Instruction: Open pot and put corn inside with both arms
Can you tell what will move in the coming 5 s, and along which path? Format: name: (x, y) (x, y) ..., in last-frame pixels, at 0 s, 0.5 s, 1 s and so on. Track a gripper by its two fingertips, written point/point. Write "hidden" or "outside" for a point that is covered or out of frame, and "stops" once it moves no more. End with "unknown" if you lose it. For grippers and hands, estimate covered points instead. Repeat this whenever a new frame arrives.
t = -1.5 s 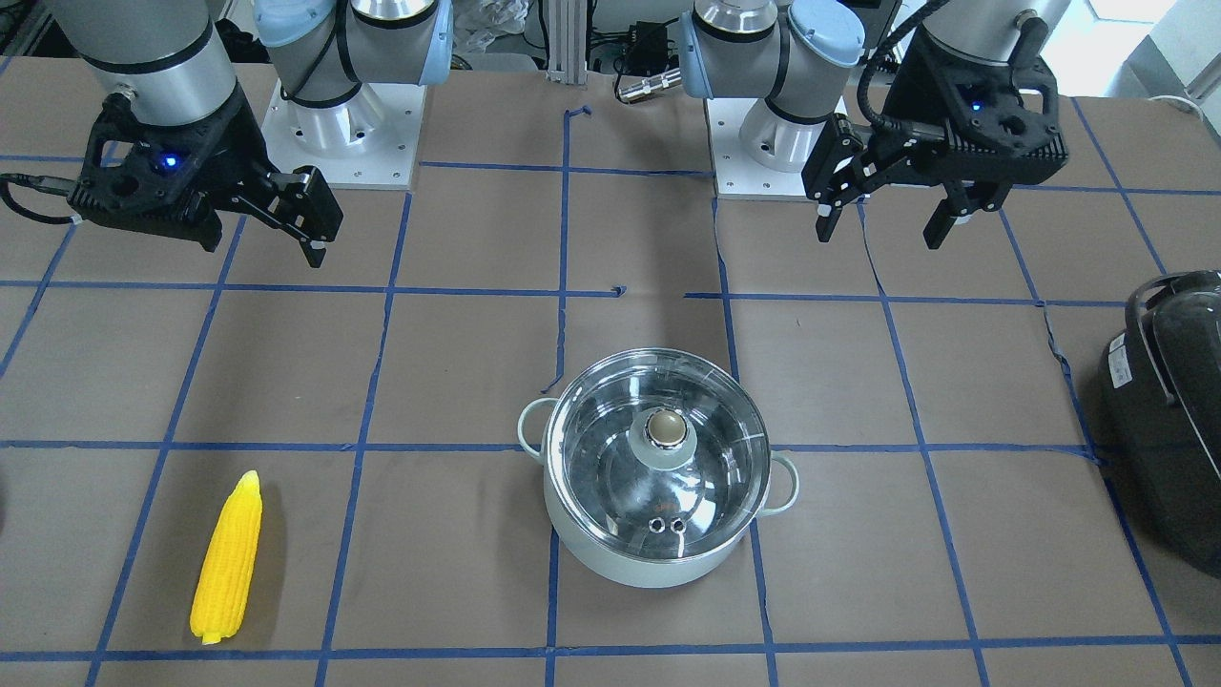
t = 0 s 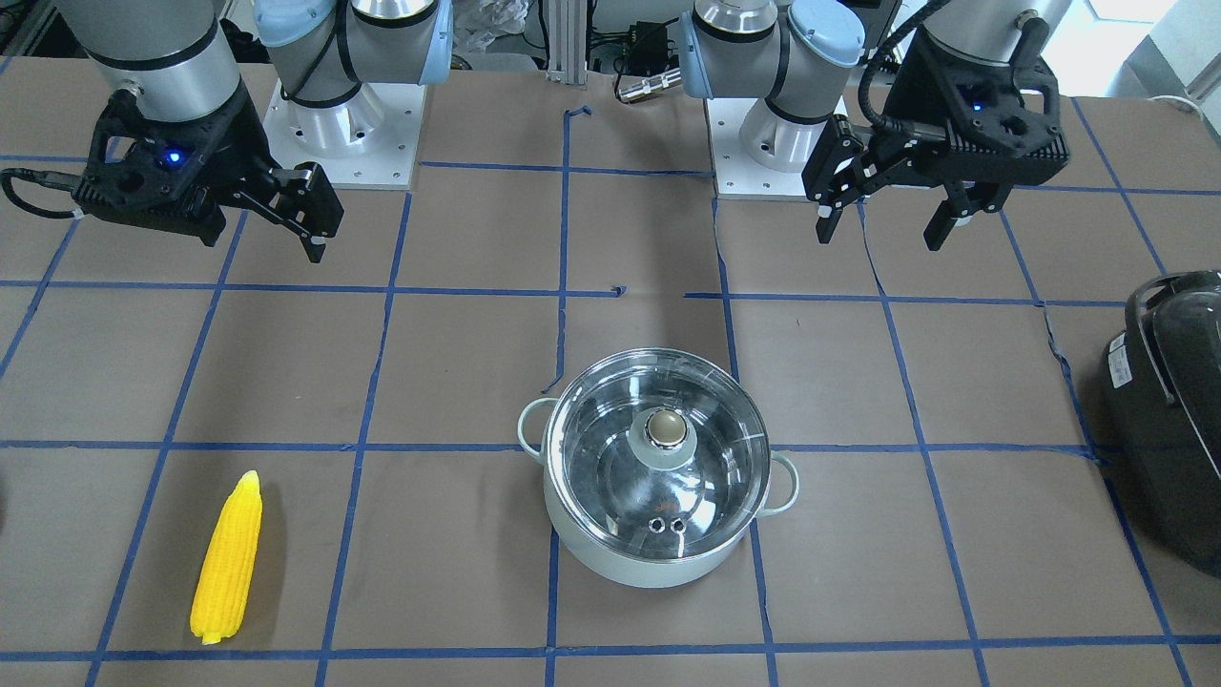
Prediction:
yellow corn cob: (227, 557) (227, 557) (227, 557) (227, 557) (227, 557) (227, 557) (227, 557) (228, 558) (229, 559) (329, 534) (459, 502)
glass pot lid: (658, 452) (658, 452) (658, 452) (658, 452) (658, 452) (658, 452) (658, 452) (657, 446) (655, 439) (743, 443) (859, 451)
robot's left gripper: (924, 246)/(825, 239) (923, 246)/(825, 240) (924, 248)/(825, 242) (895, 277)/(797, 275) (777, 365)/(684, 367) (719, 419)/(633, 422) (704, 442)/(625, 444) (691, 444)/(632, 446) (680, 435)/(635, 436) (782, 412)/(734, 415) (985, 423)/(939, 427)
robot's right gripper: (317, 255)/(220, 240) (317, 255)/(220, 240) (309, 265)/(212, 250) (271, 307)/(176, 289) (247, 397)/(154, 384) (245, 502)/(159, 494) (265, 542)/(183, 539) (277, 553)/(198, 552) (262, 560)/(219, 559) (244, 566)/(206, 565) (378, 527)/(338, 524)

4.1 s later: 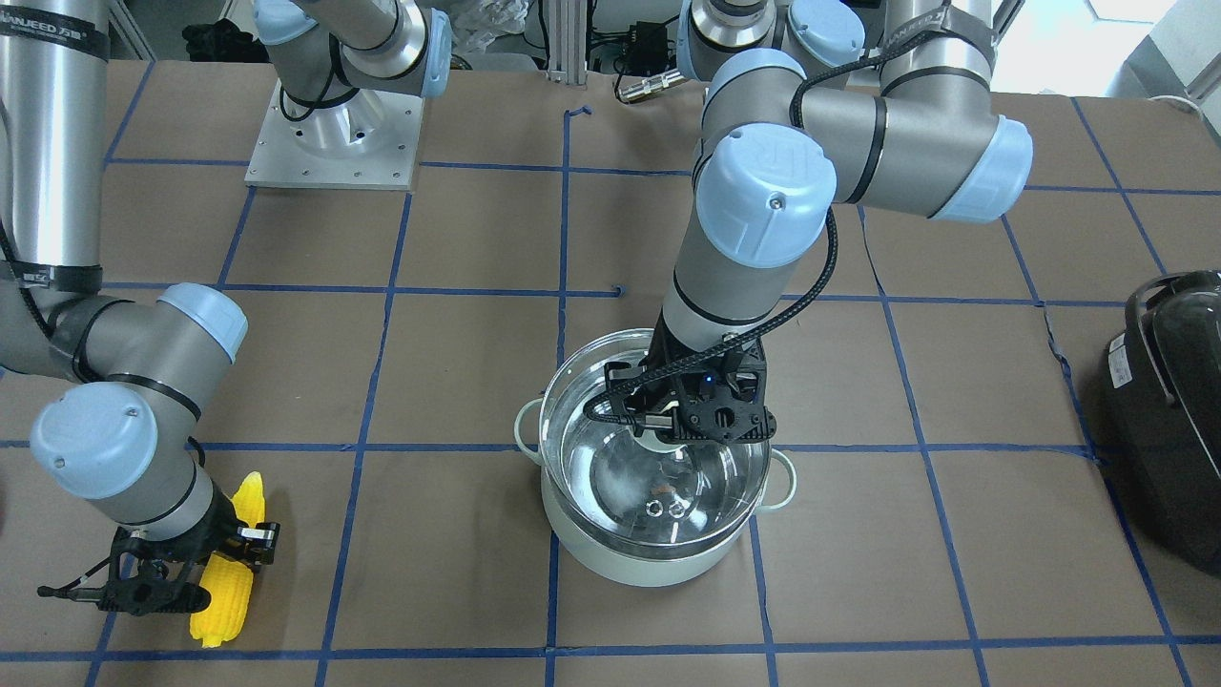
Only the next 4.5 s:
yellow corn cob: (229, 559) (359, 527) (490, 494) (614, 464) (632, 469) (651, 473) stops
glass pot lid: (654, 437) (770, 445) (886, 453) (995, 460) (975, 464) (956, 468) (953, 466) (946, 461) stops
robot's left gripper: (685, 428)/(640, 429) (836, 412)/(788, 415) (1012, 426)/(967, 430) (1025, 457)/(984, 457) (985, 467)/(948, 465) (984, 468)/(947, 466) (985, 467)/(948, 466) (972, 461)/(937, 460) (979, 458)/(932, 457) (1025, 431)/(950, 427)
robot's right gripper: (256, 562)/(220, 561) (257, 563)/(217, 561) (428, 509)/(391, 507) (622, 451)/(590, 451) (670, 449)/(642, 450) (684, 448)/(622, 453) (664, 453)/(580, 460) (505, 431)/(410, 423) (366, 344)/(267, 330) (292, 265)/(191, 254)

